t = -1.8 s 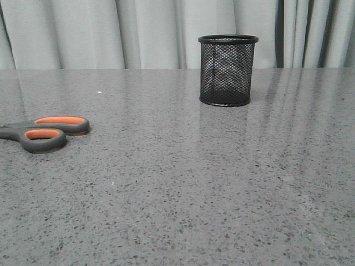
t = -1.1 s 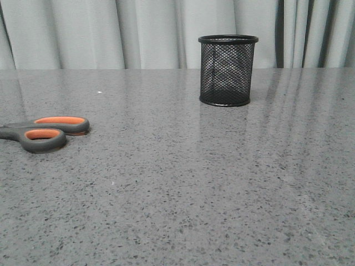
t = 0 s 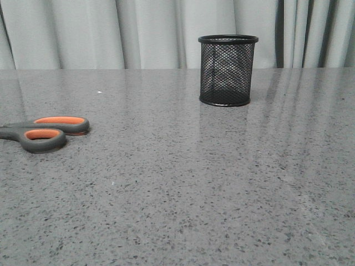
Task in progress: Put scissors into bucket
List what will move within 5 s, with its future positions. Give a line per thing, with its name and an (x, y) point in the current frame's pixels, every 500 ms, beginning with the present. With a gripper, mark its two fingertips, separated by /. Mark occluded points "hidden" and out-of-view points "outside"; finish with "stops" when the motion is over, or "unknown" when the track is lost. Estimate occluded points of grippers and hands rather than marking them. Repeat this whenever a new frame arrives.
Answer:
grey and orange scissors: (10, 131) (10, 131) (10, 131) (10, 131) (10, 131) (10, 131) (10, 131) (10, 131) (10, 131) (10, 131) (19, 128)
robot's left gripper: outside outside outside outside outside outside outside outside (4, 125)/outside (10, 126)/outside (5, 129)/outside

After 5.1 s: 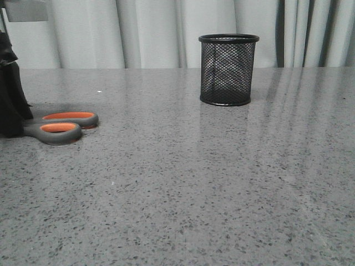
grey and orange scissors: (21, 127) (30, 25) hidden hidden hidden hidden hidden hidden (250, 1) (245, 18) (244, 35)
robot's left gripper: (6, 129)/outside (20, 24)/(15, 28) outside outside outside outside outside outside outside outside outside

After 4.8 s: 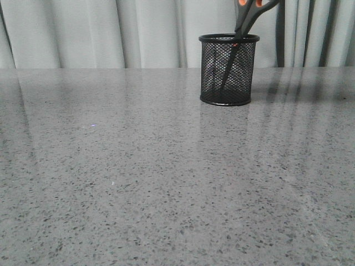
grey and orange scissors: (240, 33) (249, 40) stops

